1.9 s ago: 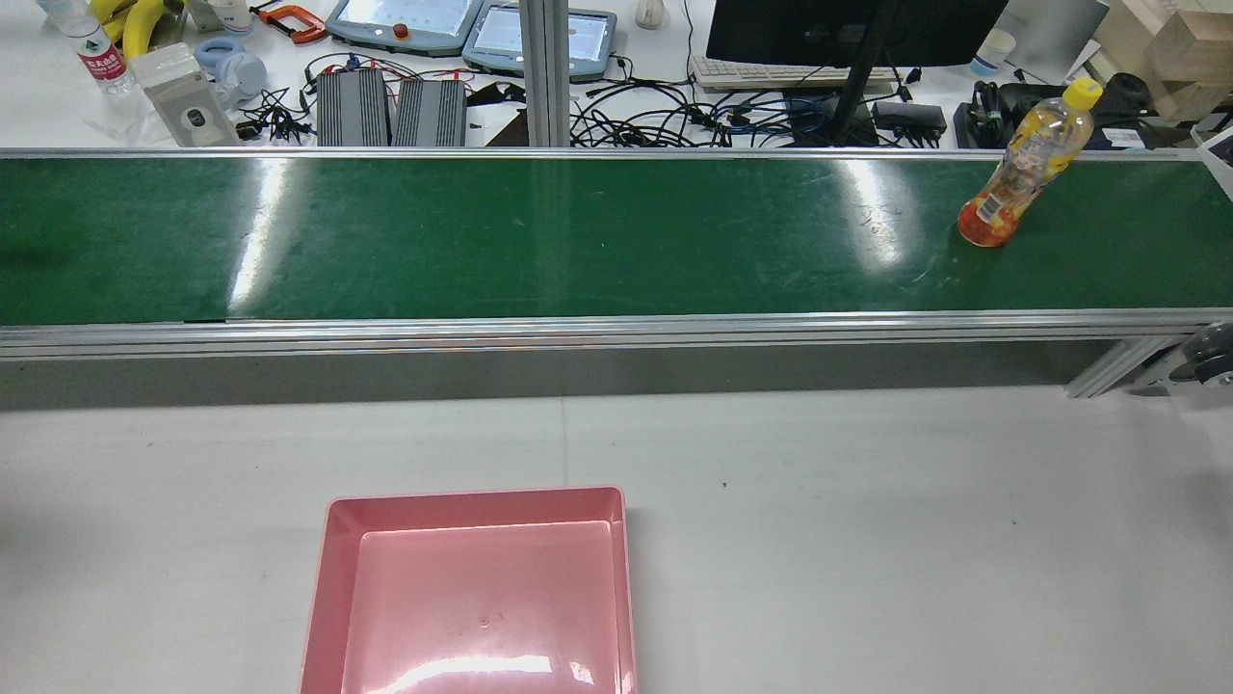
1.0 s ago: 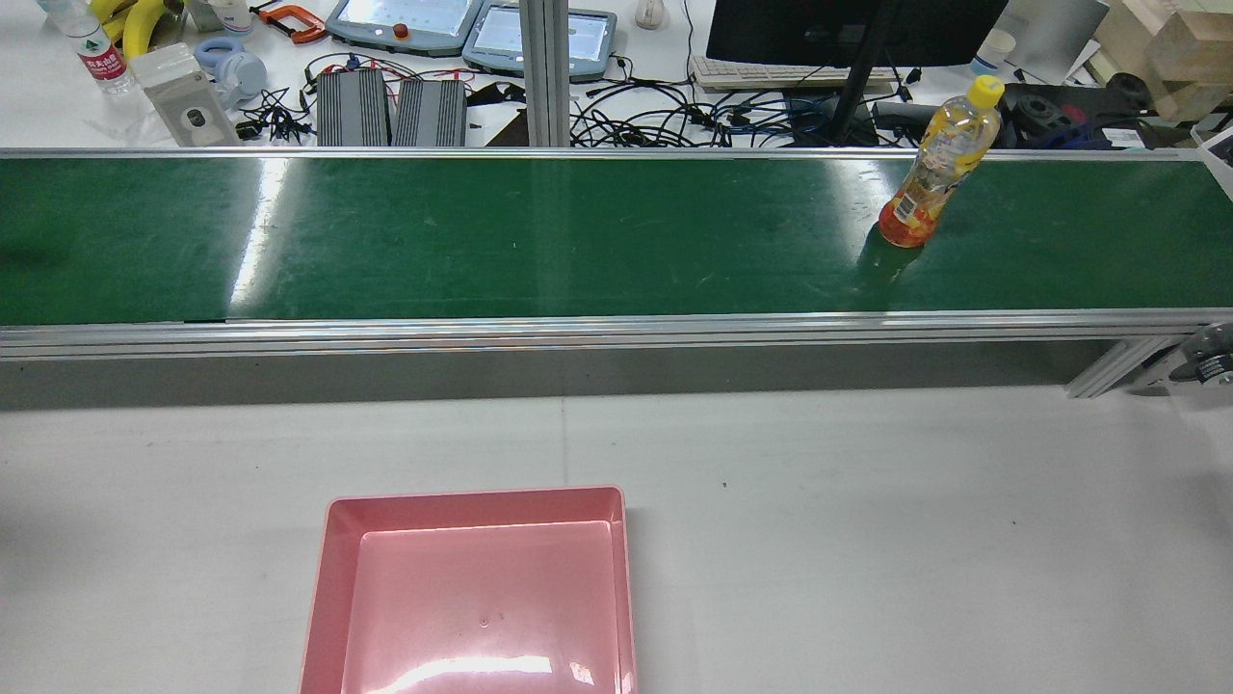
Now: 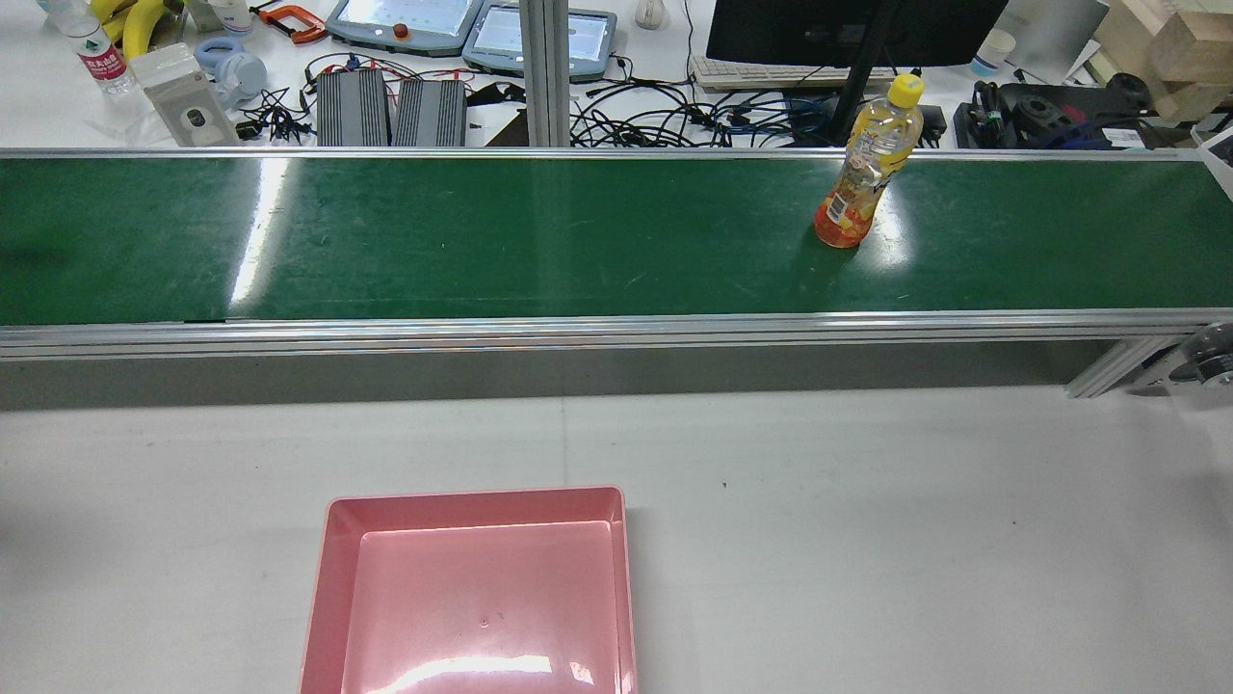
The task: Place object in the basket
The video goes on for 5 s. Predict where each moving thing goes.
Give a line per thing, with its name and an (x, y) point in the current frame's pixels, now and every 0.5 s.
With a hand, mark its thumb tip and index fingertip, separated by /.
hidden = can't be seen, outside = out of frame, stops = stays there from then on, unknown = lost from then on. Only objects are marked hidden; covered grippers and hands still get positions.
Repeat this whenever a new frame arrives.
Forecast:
orange drink bottle with yellow cap: (871, 164) (838, 164) (798, 164) (769, 162) (737, 162) (681, 162) (628, 162) (601, 162) (557, 160) (519, 160) (465, 160)

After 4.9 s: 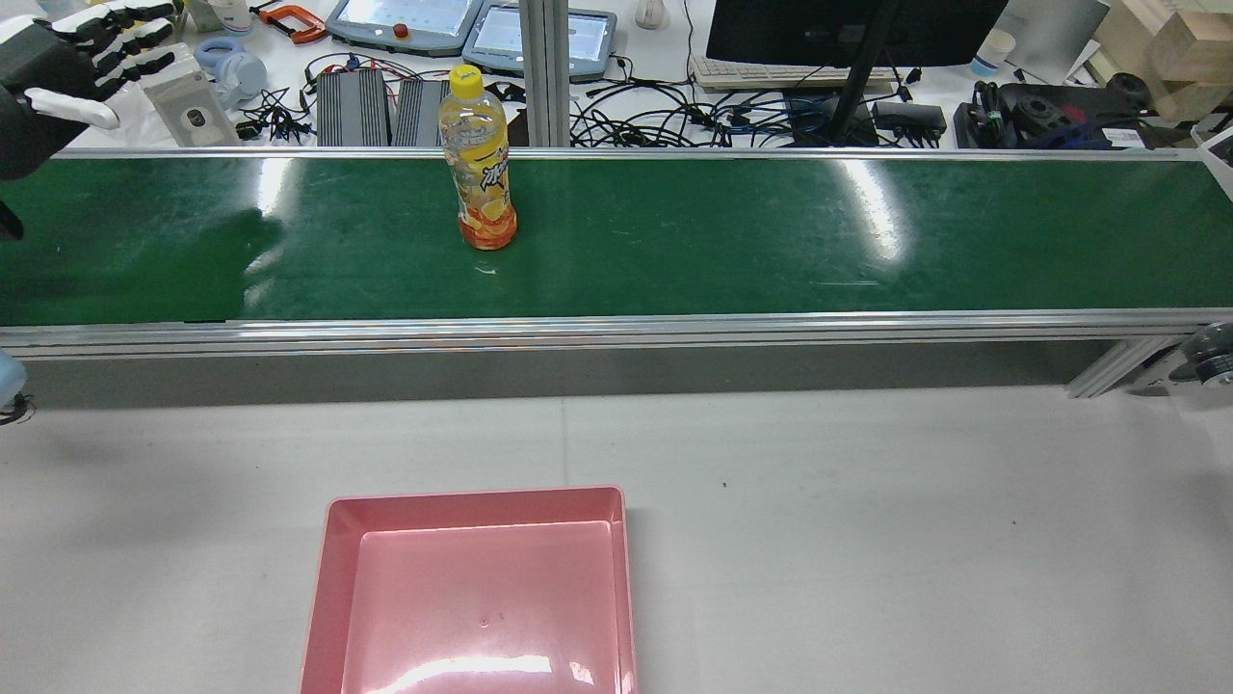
orange drink bottle with yellow cap: (478, 160) (433, 160) (402, 158) (358, 158) (316, 154) (291, 147) (270, 146) (262, 143) (376, 194) (472, 319) (470, 398)
black and white robot hand: (116, 120)/(173, 8) (217, 137)/(273, 30) (264, 145)/(321, 41) (287, 155)/(345, 52) (294, 157)/(353, 61) (311, 152)/(356, 81) (309, 148)/(329, 101) (306, 143)/(318, 104) (416, 203)/(443, 151) (514, 335)/(543, 278) (498, 440)/(560, 354)

